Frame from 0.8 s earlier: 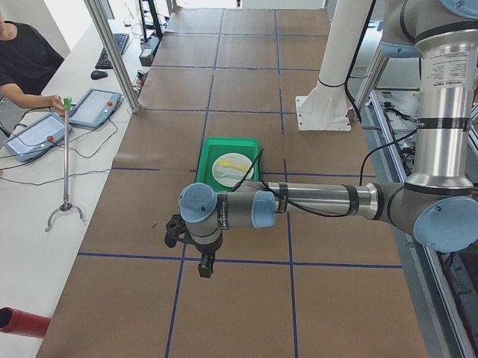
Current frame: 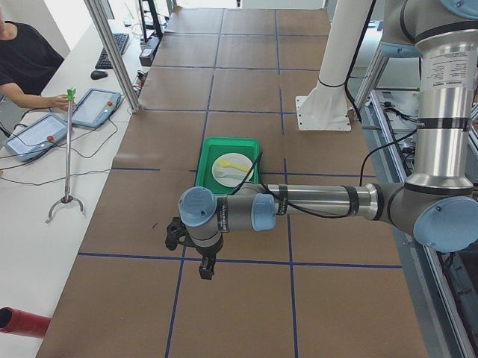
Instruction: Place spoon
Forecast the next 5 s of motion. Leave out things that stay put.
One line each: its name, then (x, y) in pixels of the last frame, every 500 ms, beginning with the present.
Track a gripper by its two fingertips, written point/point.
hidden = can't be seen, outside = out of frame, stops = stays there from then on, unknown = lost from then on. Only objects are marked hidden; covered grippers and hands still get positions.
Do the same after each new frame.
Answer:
yellow plastic spoon: (233, 166) hidden hidden hidden (233, 166) (233, 166) (233, 166) (233, 166) (233, 164) (232, 154) (231, 145)
robot gripper: (205, 280)/(209, 275) (207, 250)/(210, 246) (208, 220)/(211, 216) (210, 190)/(212, 187) (221, 172)/(223, 169) (226, 169)/(227, 166) (228, 170)/(230, 166) (230, 170)/(232, 166) (231, 167)/(232, 165) (230, 156)/(231, 154) (229, 147)/(230, 145)

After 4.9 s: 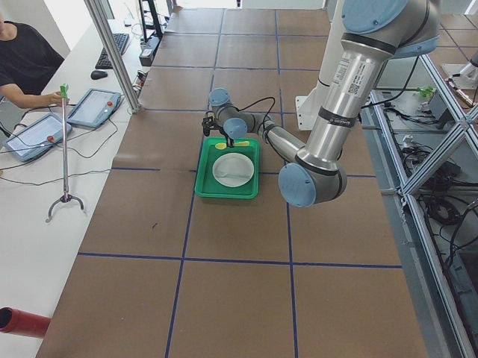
robot gripper: (230, 147)/(231, 145) (222, 147)/(223, 145) (214, 148)/(215, 145) (206, 169)/(208, 165) (198, 213)/(201, 210) (190, 258)/(194, 254) (187, 285)/(191, 281) (191, 283)/(195, 278) (196, 280)/(199, 275) (197, 277)/(201, 272) (198, 275)/(202, 270)

